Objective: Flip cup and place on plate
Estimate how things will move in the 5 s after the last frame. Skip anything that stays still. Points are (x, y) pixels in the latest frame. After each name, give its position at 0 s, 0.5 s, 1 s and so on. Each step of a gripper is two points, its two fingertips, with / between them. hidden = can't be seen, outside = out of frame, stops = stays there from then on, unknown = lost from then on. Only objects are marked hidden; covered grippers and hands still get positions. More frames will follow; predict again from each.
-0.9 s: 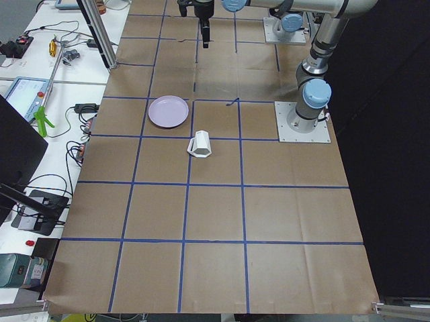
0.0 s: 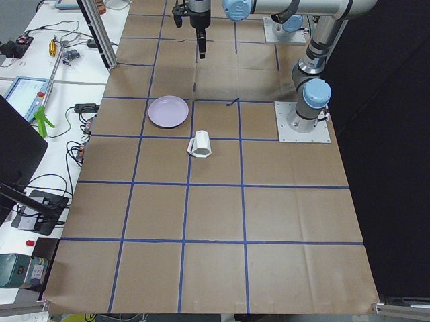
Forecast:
white faceted cup: (200, 144) hidden hidden hidden hidden hidden (200, 139) (199, 127) (198, 114) (197, 96) (187, 90)
robot gripper: (202, 58)/(202, 52) (202, 82)/(202, 80) (201, 106)/(201, 108) (201, 130)/(201, 136) (201, 135)/(201, 142) (202, 136)/(202, 145) (202, 132)/(202, 140) (201, 120)/(201, 126) (200, 108)/(200, 112) (198, 91)/(198, 93) (188, 85)/(188, 85)

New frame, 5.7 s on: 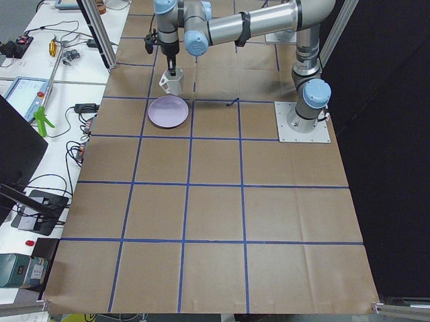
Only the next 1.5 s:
white faceted cup: (172, 82) (171, 97) (171, 107) (171, 107)
robot gripper: (173, 76)/(173, 73) (172, 90)/(172, 88) (172, 99)/(172, 96) (175, 92)/(175, 88)

